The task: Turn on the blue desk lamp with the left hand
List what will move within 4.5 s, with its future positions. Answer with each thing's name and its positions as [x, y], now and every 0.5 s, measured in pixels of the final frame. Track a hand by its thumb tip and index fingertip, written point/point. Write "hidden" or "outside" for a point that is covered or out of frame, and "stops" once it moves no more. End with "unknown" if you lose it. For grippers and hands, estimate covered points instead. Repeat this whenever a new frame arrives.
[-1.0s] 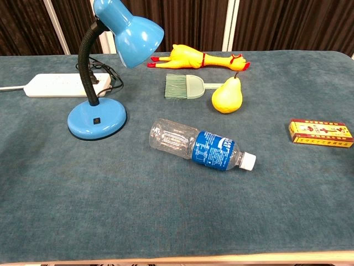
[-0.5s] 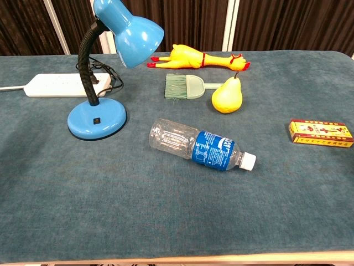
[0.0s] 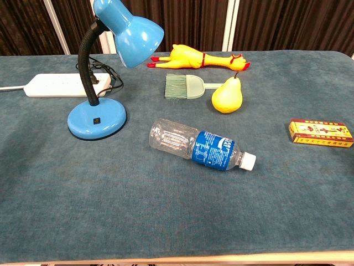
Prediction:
left robot hand: outside outside outside [40, 131]/[67, 101] [66, 140]/[88, 115] [77, 142]/[98, 118] [79, 142]/[99, 119] [76, 144]/[97, 121] [79, 143]/[98, 122] [69, 122]/[92, 77]

